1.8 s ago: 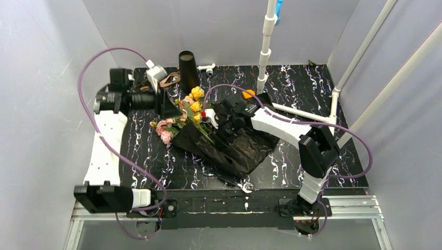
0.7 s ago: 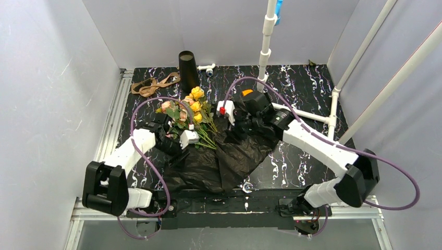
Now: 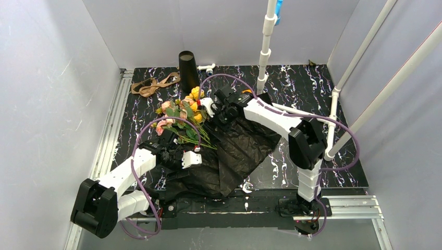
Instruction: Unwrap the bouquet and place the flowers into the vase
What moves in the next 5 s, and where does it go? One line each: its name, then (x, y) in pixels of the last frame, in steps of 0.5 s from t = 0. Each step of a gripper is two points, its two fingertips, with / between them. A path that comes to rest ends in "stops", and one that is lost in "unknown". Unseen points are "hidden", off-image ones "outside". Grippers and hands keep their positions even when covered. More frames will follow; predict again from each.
black wrapping paper: (222, 148) (222, 148) (224, 147) (224, 148) (224, 149) (223, 150) (223, 151) (229, 154) stops
robot's left gripper: (182, 166)/(182, 178) (182, 165)/(182, 177) (184, 163)/(183, 176) (181, 168)/(180, 183) (180, 167)/(179, 182) (192, 145)/(193, 161) (236, 159)/(234, 175) (256, 185)/(249, 199) (249, 165)/(243, 183) (200, 169)/(196, 186) (188, 179)/(185, 195)
robot's right gripper: (212, 144)/(219, 131) (227, 146)/(228, 144) (228, 135)/(234, 122) (222, 141)/(226, 130) (231, 148)/(232, 146) (259, 161)/(258, 154) (271, 161)/(272, 138) (266, 128)/(281, 109) (252, 137)/(262, 121) (256, 140)/(263, 126) (270, 142)/(275, 128)

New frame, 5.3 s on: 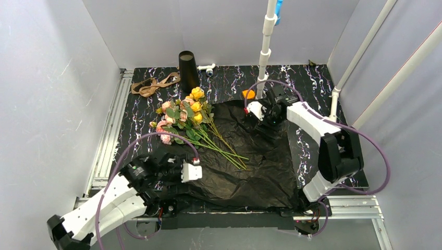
pink flower stem: (191, 141) (191, 141) (191, 141) (190, 132) (187, 114) (184, 97) (181, 79) (178, 75) (176, 62) (175, 47) (174, 32)
robot's left gripper: (189, 168)/(188, 188) (166, 130)/(183, 139) (143, 119)/(158, 113) (145, 117)/(159, 110) (146, 117)/(160, 110) (146, 115)/(160, 108) (149, 83)/(159, 80) (163, 78)/(170, 75) (175, 67)/(175, 67) (159, 24)/(159, 24) outside
robot's right gripper: (268, 139)/(273, 125) (234, 127)/(237, 112) (207, 138)/(209, 125) (204, 156)/(205, 146) (208, 156)/(208, 149) (207, 149)/(207, 149) (202, 111)/(203, 111) (188, 103)/(188, 103) (184, 103)/(185, 103) (193, 93)/(201, 88) (208, 92)/(217, 86)

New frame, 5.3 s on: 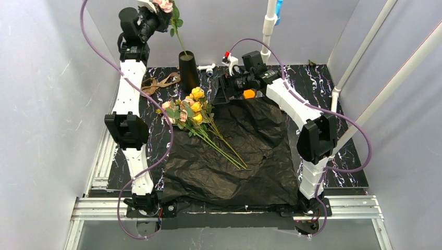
pink flower stem: (174, 22) (184, 35) (187, 38) stops
yellow flower stem: (212, 125) (212, 125) (212, 125) (212, 125) (212, 125) (210, 103) (203, 81) (190, 61) (187, 67) (171, 43) (149, 17)
robot's left gripper: (171, 10)/(171, 10) (177, 24)/(187, 27) (159, 20)/(180, 25) (141, 39)/(166, 47) (142, 58)/(166, 65) (148, 65)/(170, 70) (172, 77)/(186, 80) (184, 73)/(193, 73) (191, 69)/(192, 69) (170, 30)/(171, 30) outside
robot's right gripper: (213, 102)/(223, 97) (218, 108)/(227, 103) (221, 128)/(227, 122) (220, 141)/(226, 135) (222, 140)/(222, 140) (221, 124)/(222, 124) (214, 103)/(214, 103) (203, 101)/(203, 101) (198, 107)/(199, 105) (198, 114)/(210, 100) (206, 115)/(218, 101)

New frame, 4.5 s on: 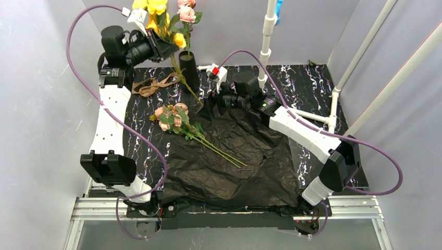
yellow flower stem: (171, 43) (149, 17) (149, 13) (159, 20) (169, 26) (176, 32) (171, 35) stops
robot's left gripper: (179, 46)/(179, 46) outside outside (169, 10)/(169, 10) (180, 28)/(181, 28) (176, 32)/(187, 33) (154, 31)/(171, 30) (122, 43)/(142, 40) (124, 83)/(145, 79) (124, 86)/(145, 82) (126, 87)/(147, 83)
robot's right gripper: (196, 114)/(206, 101) (204, 112)/(216, 98) (209, 116)/(221, 102) (216, 115)/(228, 102) (221, 116)/(233, 104) (221, 118)/(232, 107) (220, 118)/(231, 107) (216, 124)/(225, 114) (206, 145)/(213, 134) (205, 143)/(209, 137) (205, 142)/(205, 141)

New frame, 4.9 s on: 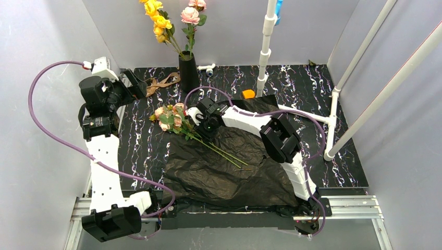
peach flower stem: (199, 134) (198, 120) (199, 100) (193, 90) (188, 91) (177, 65) (164, 33) (152, 7) (164, 22) (174, 36) (176, 39)
robot's left gripper: (124, 87)/(146, 83) (128, 87)/(148, 83) (142, 83)/(158, 81) (168, 82)/(178, 83) (183, 84)/(188, 85) (181, 62)/(181, 62) (159, 10)/(159, 10) (157, 3)/(157, 3) (166, 11)/(166, 11) (174, 30)/(185, 32) (155, 24)/(174, 27)
robot's right gripper: (205, 143)/(207, 140) (205, 137)/(205, 137) (204, 110)/(204, 110) (196, 104)/(196, 104) (191, 109)/(191, 109) (187, 113)/(195, 101) (200, 103)/(211, 92) (206, 101)/(216, 92) (209, 102)/(219, 94) (212, 111)/(221, 103) (213, 120)/(221, 109)

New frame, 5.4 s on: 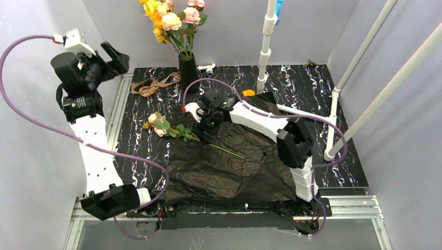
pale peach flower stem with bud: (188, 136) (187, 136) (186, 137) (184, 109) (176, 96) (177, 90) (171, 71) (160, 40) (150, 11) (158, 14) (170, 28)
robot's left gripper: (107, 59)/(129, 55) (126, 87)/(145, 83) (129, 89)/(148, 85) (145, 95)/(159, 93) (159, 88)/(168, 87) (168, 78)/(169, 78) (168, 65)/(168, 65) (152, 23)/(152, 23) outside outside (173, 20)/(173, 20)
robot's right gripper: (203, 145)/(208, 133) (199, 148)/(203, 139) (202, 141)/(202, 141) (198, 119)/(198, 119) (189, 111)/(189, 111) (188, 110)/(188, 110) (189, 115)/(197, 104) (215, 98)/(226, 90) (217, 101)/(228, 93) (219, 101)/(230, 93) (223, 100)/(234, 94)

